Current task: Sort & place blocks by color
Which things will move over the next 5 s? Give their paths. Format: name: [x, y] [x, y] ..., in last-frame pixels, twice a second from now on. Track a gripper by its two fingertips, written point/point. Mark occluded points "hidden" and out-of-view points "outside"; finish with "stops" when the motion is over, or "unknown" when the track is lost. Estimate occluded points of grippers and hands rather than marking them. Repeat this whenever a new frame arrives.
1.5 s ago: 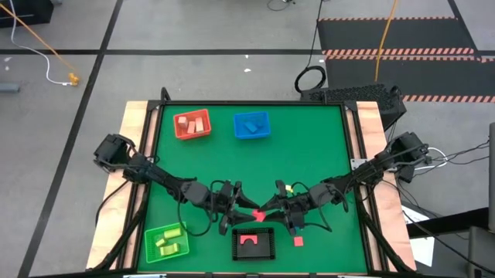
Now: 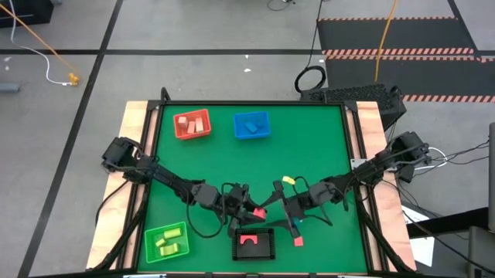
red cube block: [259, 214] [251, 225] [242, 237] [240, 242] stops
blue cylinder block: [295, 224] [295, 224] [295, 224] [295, 224] [295, 224] [294, 224] [294, 222] [292, 220] [289, 211] [277, 184] [268, 177]
robot's left gripper: [266, 213]/[264, 221] [255, 234]/[254, 240] [246, 243]/[243, 252] [246, 233]/[245, 243] [246, 236]/[245, 245] [247, 237]/[246, 249] [250, 241]/[248, 250] [252, 237]/[251, 246] [262, 213]/[262, 221] [261, 190]/[263, 197] [254, 175]/[256, 181]
robot's right gripper: [262, 223]/[258, 207] [278, 236]/[272, 218] [291, 234]/[290, 216] [294, 227]/[295, 210] [292, 229]/[293, 212] [292, 228]/[293, 211] [291, 228]/[292, 211] [290, 224]/[291, 210] [287, 219]/[287, 213] [275, 186]/[276, 181] [264, 179]/[265, 173]

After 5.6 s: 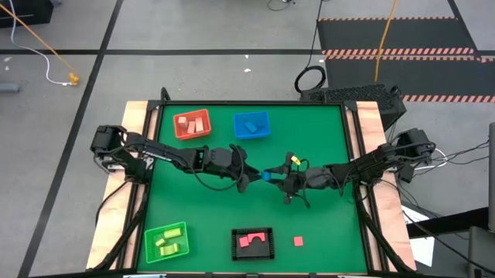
blue cylinder block: [266, 176] [263, 174] [262, 173] [261, 163] [259, 150] hidden hidden [244, 130] stops
red cube block: [299, 241] [299, 241] [299, 241] [299, 241] [299, 241] [299, 241] [299, 241] [299, 241] [299, 241] [297, 240] [293, 233]
robot's left gripper: [259, 172]/[261, 177] [263, 174]/[264, 178] [265, 173]/[266, 176] [264, 168]/[265, 171] [256, 137]/[258, 140] [248, 126]/[250, 129] [245, 123]/[250, 127] [259, 151]/[262, 158] [263, 181]/[265, 188] [260, 192]/[262, 200] [258, 201]/[260, 209]
robot's right gripper: [264, 176]/[265, 170] [261, 175]/[262, 169] [260, 175]/[260, 169] [266, 186]/[268, 171] [283, 206]/[286, 193] [293, 215]/[295, 204] [296, 225]/[297, 214] [304, 233]/[300, 218] [301, 247]/[296, 232] [296, 248]/[293, 235] [293, 240]/[292, 234]

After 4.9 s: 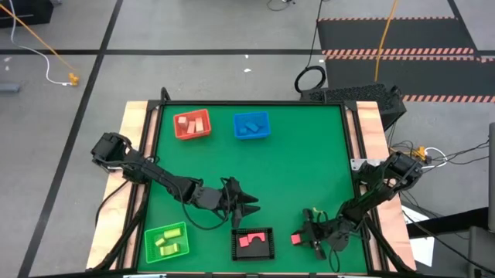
red cube block: [295, 239] [281, 211] [267, 195] [262, 190] [258, 204] [247, 231] [241, 241] [240, 245] [239, 251] stops
robot's left gripper: [258, 201]/[260, 209] [258, 201]/[260, 208] [260, 194]/[262, 201] [261, 187]/[263, 191] [261, 193]/[262, 195] [243, 232]/[243, 235] [242, 239]/[242, 243] [242, 239]/[242, 244] [245, 233]/[245, 237] [244, 227]/[243, 232] [220, 190]/[219, 195]
robot's right gripper: [295, 244]/[293, 238] [279, 215]/[279, 208] [262, 198]/[263, 191] [259, 195]/[260, 188] [267, 214]/[267, 193] [292, 239]/[288, 220] [295, 243]/[289, 224] [296, 244]/[289, 224] [295, 243]/[289, 224] [301, 237]/[293, 216] [308, 203]/[302, 185]

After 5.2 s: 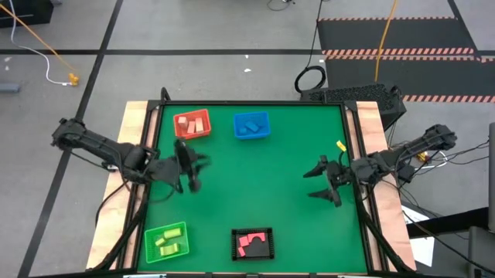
robot's left gripper: [212, 160]/[213, 165] [185, 134]/[188, 138] [171, 140]/[173, 143] [196, 158]/[197, 161] stops

